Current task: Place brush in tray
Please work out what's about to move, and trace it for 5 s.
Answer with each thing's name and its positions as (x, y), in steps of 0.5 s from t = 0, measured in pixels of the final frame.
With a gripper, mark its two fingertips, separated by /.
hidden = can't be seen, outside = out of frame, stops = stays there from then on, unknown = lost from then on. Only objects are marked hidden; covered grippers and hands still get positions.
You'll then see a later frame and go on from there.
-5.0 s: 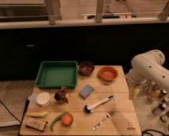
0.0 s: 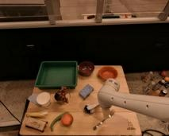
robot's right gripper: (106, 117)/(99, 99) (105, 118)/(99, 99) (104, 118)/(98, 99) (103, 118)/(97, 100) (103, 118)/(96, 100) (102, 117)/(97, 102) (102, 116)/(97, 103) (101, 112)/(99, 106) (99, 107)/(98, 106) (96, 105)/(96, 104) (95, 104)/(94, 103)

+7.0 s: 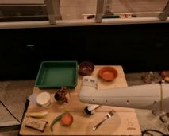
white dish brush with black bristles: (97, 106) (97, 106) (97, 106) (97, 106) (97, 106) (97, 106) (97, 106) (97, 106) (97, 106) (98, 104) (98, 100)
robot's right gripper: (90, 97)/(90, 95) (90, 95)/(89, 93) (89, 92)/(88, 90) (91, 94)/(88, 87) (99, 99)/(94, 82) (101, 101)/(96, 84) (102, 103)/(98, 86) (102, 106)/(98, 88) (101, 107)/(97, 90) (101, 104)/(99, 94) (101, 100)/(101, 99)

